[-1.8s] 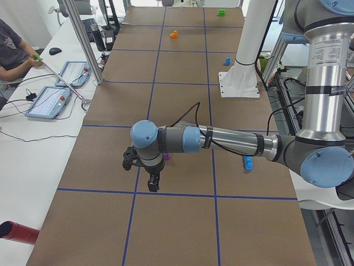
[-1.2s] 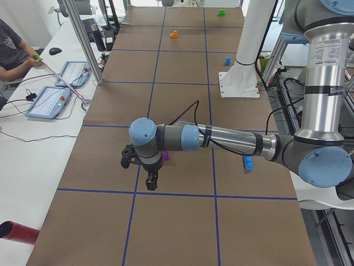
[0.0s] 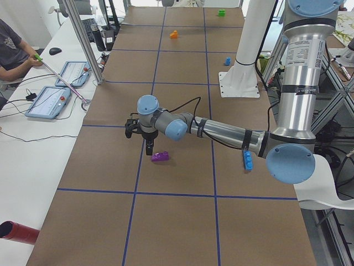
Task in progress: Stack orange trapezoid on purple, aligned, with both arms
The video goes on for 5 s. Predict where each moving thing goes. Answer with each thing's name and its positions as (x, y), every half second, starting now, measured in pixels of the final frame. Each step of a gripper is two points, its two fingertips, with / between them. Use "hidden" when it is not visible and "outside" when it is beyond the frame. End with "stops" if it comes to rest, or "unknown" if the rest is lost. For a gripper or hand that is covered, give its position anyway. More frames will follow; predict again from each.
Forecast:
purple trapezoid block: (160, 157) (160, 157) (160, 157) (160, 157) (158, 150) (155, 134) (155, 110) (157, 83) (159, 80) stops
robot's left gripper: (149, 154)/(151, 139) (158, 157)/(158, 144) (158, 164)/(159, 151) (160, 163)/(161, 150) (161, 159)/(162, 154) (157, 140)/(158, 136) (152, 104)/(155, 100) (155, 83)/(158, 81) (157, 80)/(160, 78) (161, 83)/(164, 81) (159, 81)/(167, 77)

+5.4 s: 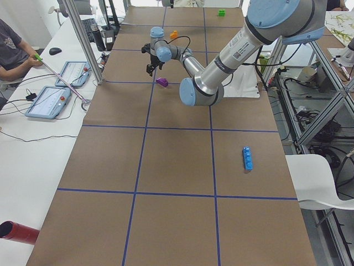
orange trapezoid block: (174, 34) hidden hidden hidden hidden hidden hidden hidden hidden (154, 59) (156, 65)
robot's left gripper: (152, 76)/(160, 70) (140, 68)/(149, 61) (139, 72)/(148, 65) (139, 73)/(148, 65) (139, 73)/(148, 66) (139, 75)/(148, 67) (140, 75)/(148, 67) (139, 78)/(148, 70) (132, 93)/(142, 85) (125, 120)/(137, 111) (127, 127)/(139, 117)
robot's right gripper: (172, 8)/(172, 5) (171, 20)/(172, 15) (174, 31)/(174, 26) (174, 35)/(174, 30) (174, 36)/(174, 31) (174, 37)/(173, 32) (174, 37)/(174, 34) (171, 34)/(171, 32) (159, 38)/(161, 36) (152, 61)/(155, 58) (157, 72)/(161, 70)

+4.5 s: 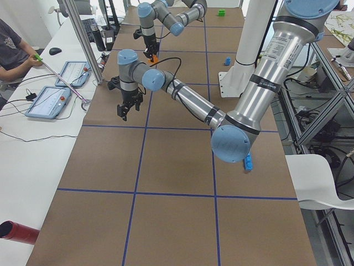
orange trapezoid block: (154, 59) (156, 65) (159, 71) (161, 73) (162, 74) (162, 75) stops
robot's left gripper: (125, 120)/(137, 111) (127, 127)/(139, 117) stops
robot's right gripper: (152, 62)/(155, 59) (157, 73)/(161, 70) (157, 75)/(160, 72) (159, 76)/(163, 74) (160, 77)/(164, 75) stops

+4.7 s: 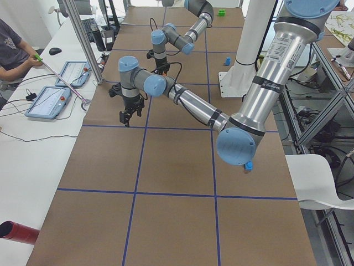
robot's left gripper: (128, 126)/(139, 117) (128, 126)/(139, 117) (128, 126)/(139, 117) (126, 131)/(138, 120) (127, 160)/(139, 146) (138, 185)/(148, 168) (147, 196)/(155, 177) (156, 194)/(162, 174) stops
robot's right gripper: (161, 79)/(165, 77) (159, 79)/(164, 75) (154, 75)/(163, 69) (156, 55)/(162, 49) (161, 25)/(163, 19) (170, 12)/(171, 7) (174, 10)/(176, 5) (177, 8)/(179, 5) stops

